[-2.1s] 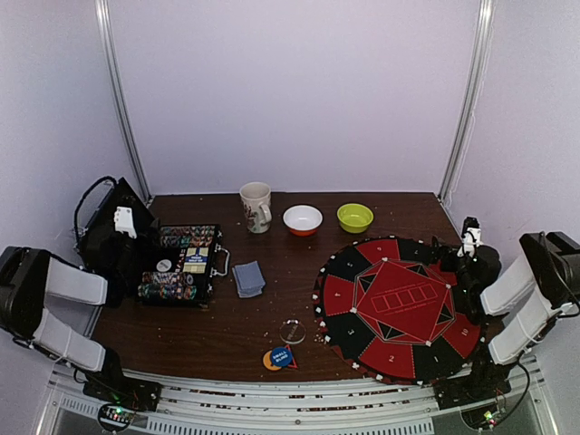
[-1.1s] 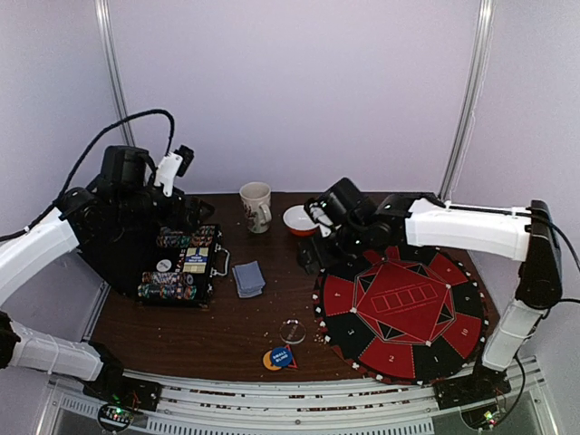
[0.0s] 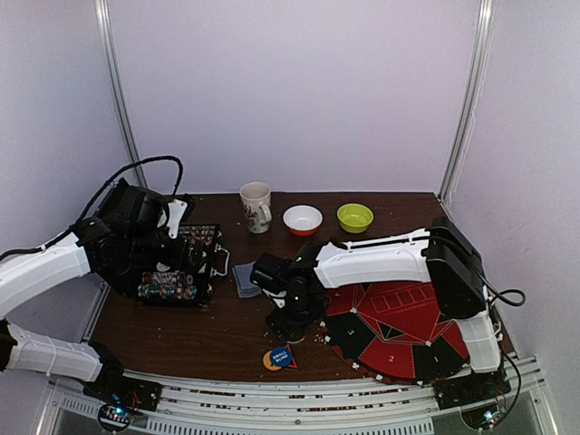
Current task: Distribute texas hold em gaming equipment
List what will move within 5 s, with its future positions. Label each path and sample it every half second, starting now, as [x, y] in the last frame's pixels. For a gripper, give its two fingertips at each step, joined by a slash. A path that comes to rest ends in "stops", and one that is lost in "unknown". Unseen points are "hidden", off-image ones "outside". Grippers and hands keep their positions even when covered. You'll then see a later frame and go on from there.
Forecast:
clear round dealer button: [292, 332] [293, 317] [339, 274] [417, 242] stops
left gripper: [193, 270]/[202, 249] [194, 268]/[203, 246] [195, 265]/[204, 242] [198, 263]/[207, 240] [201, 261]/[210, 239] [199, 261]/[209, 240] [196, 271]/[209, 254] [244, 334]/[262, 328] [257, 348]/[268, 343] [269, 362]/[275, 357] [274, 366]/[277, 362]
right gripper: [273, 327]/[302, 337] [280, 318]/[305, 318] [327, 273]/[351, 274] [407, 239]/[428, 242] [408, 241]/[434, 244] [404, 234]/[441, 238] [386, 225]/[423, 223] [317, 301]/[337, 298] [304, 325]/[318, 322] [290, 348]/[298, 347] [286, 355]/[291, 355]

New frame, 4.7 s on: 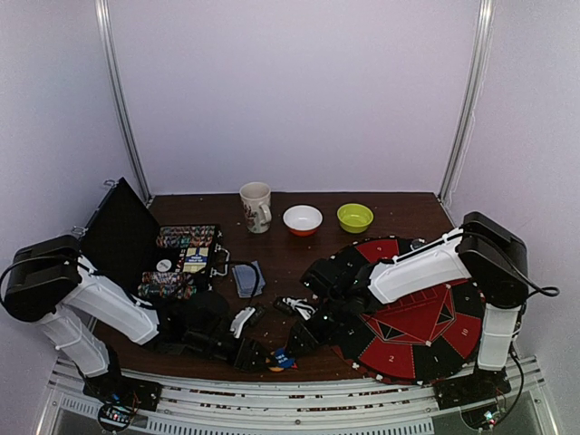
blue small blind button: [284, 358] [285, 360] [285, 362] [291, 354] [301, 334] [316, 311] [349, 302] [325, 323] [323, 315] stops
orange big blind button: [276, 362] [276, 363] [276, 363] [283, 356] [285, 353] stops
left gripper: [273, 366]/[276, 362] [273, 366]/[277, 362] [272, 367]/[276, 362] [273, 366]/[277, 362] [275, 366]/[278, 361] [275, 364]/[279, 359] [270, 354]/[275, 348] [267, 351]/[272, 344] stops
right gripper: [286, 355]/[292, 354] [286, 356]/[292, 355] [289, 357]/[294, 354] [296, 347]/[300, 349] [307, 325]/[311, 330] [322, 303]/[327, 309] [355, 294]/[358, 300] [332, 315]/[335, 321] [329, 309]/[333, 314] [335, 302]/[345, 306] [309, 315]/[330, 318]

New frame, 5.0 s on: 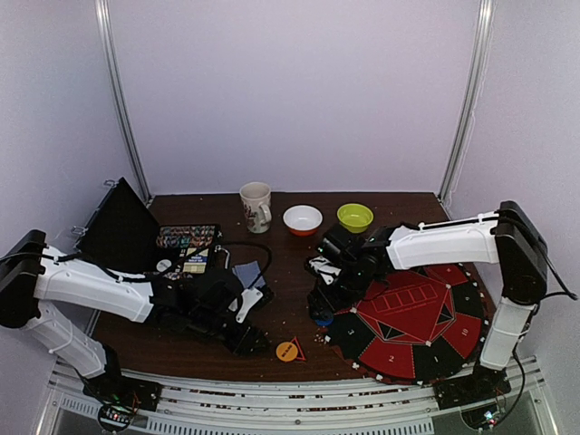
blue small blind button: [323, 317] hidden hidden [391, 286] [408, 292] [427, 297] [445, 303] [463, 308] [481, 314] stops
left gripper: [264, 351]/[269, 344] [260, 350]/[266, 343] [257, 349]/[264, 342] [257, 349]/[264, 342] [260, 351]/[266, 344] [262, 354]/[268, 347] [265, 356]/[270, 350] [267, 358]/[272, 352] [270, 360]/[274, 355] [275, 360]/[279, 356] [280, 361]/[283, 356]
right gripper: [311, 313]/[331, 316] [311, 317]/[330, 320] [335, 308]/[354, 310] [380, 288]/[398, 287] [365, 298]/[381, 297] [348, 308]/[363, 309] [331, 319]/[344, 320] [314, 329]/[325, 331] [297, 340]/[306, 342] [292, 346]/[299, 348] [289, 346]/[296, 349]

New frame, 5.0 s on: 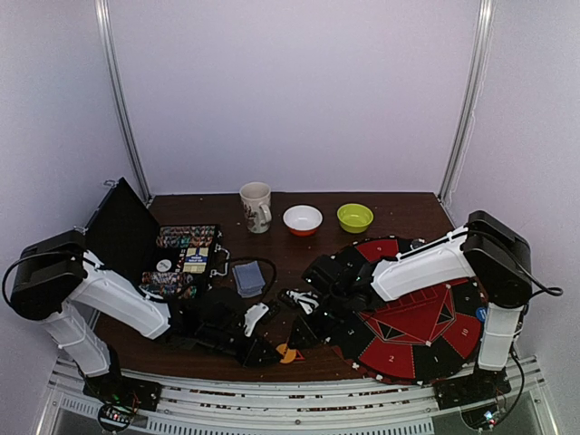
orange big blind button: [285, 353] [291, 355] [294, 357] [296, 357] [296, 357] [295, 358] [294, 359] [294, 359] [295, 357] [296, 352] [305, 340]
left gripper: [279, 361]/[283, 356] [283, 358]/[287, 354] [283, 357]/[287, 352] [285, 356]/[288, 352] [285, 356]/[289, 352] [284, 358]/[288, 353] [279, 363]/[284, 358] [266, 376]/[281, 368] [275, 373]/[292, 365] [273, 372]/[291, 364] [257, 371]/[273, 363]
right gripper: [289, 346]/[296, 349] [290, 347]/[298, 349] [293, 348]/[299, 350] [295, 350]/[301, 352] [297, 349]/[303, 352] [300, 350]/[305, 352] [303, 351]/[308, 353] [302, 350]/[308, 353] [297, 352]/[303, 355] [296, 349]/[301, 353] [304, 336]/[309, 341]

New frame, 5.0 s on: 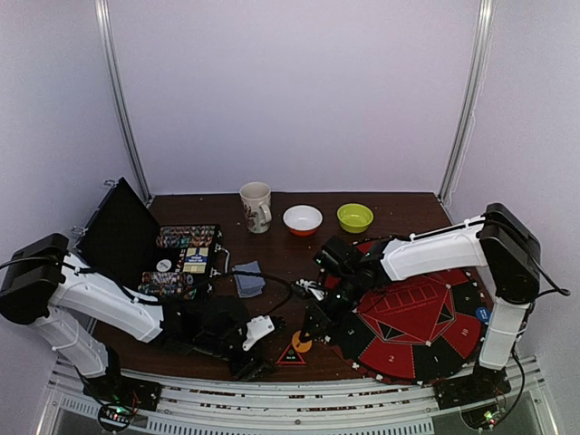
orange big blind button: [302, 342] [327, 325] [315, 325] stops
small stack of poker chips: [189, 293] hidden hidden hidden [189, 293] [189, 293] [189, 293] [189, 293] hidden hidden [266, 227]
left gripper: [259, 374]/[275, 367] [234, 340]/[254, 329] [224, 330]/[244, 317] [214, 324]/[233, 310] [191, 298]/[205, 283] [183, 289]/[201, 278] [179, 291]/[198, 286] [179, 293]/[198, 291] [178, 287]/[198, 286] [191, 274]/[209, 270] [250, 246]/[258, 235]
right gripper: [301, 338]/[305, 343] [326, 322]/[330, 326] [315, 320]/[321, 323] [317, 304]/[328, 307] [329, 247]/[347, 253] [329, 249]/[346, 257] [330, 252]/[346, 261] [329, 254]/[345, 264] [328, 253]/[344, 263] [320, 251]/[335, 256] [290, 246]/[300, 233]

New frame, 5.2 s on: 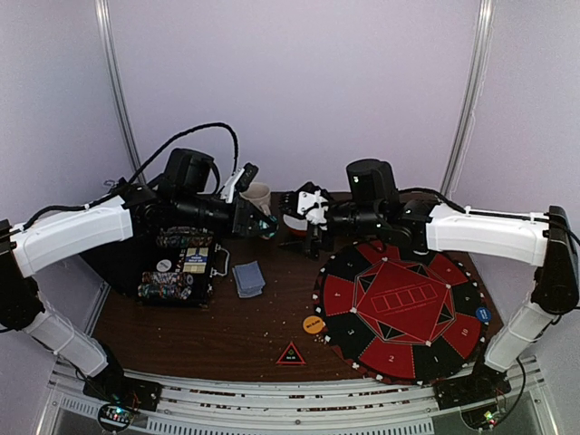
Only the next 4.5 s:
small stack of poker chips: [266, 227] [266, 222] [267, 221] [267, 222] [267, 225] [267, 227] [267, 230] [267, 230] [295, 234] [377, 227]
left gripper: [272, 236]/[276, 222] [274, 230]/[275, 216] [274, 231]/[276, 214] [275, 233]/[276, 215] [275, 235]/[276, 217] [275, 237]/[276, 219] [275, 239]/[276, 222] [274, 241]/[276, 221] [265, 234]/[271, 225] [236, 228]/[242, 222]
right gripper: [279, 245]/[286, 224] [262, 233]/[266, 212] [258, 231]/[263, 210] [257, 232]/[261, 211] [258, 235]/[261, 214] [258, 237]/[261, 217] [258, 240]/[261, 220] [258, 240]/[261, 220] [288, 243]/[291, 225] [369, 236]/[375, 219]

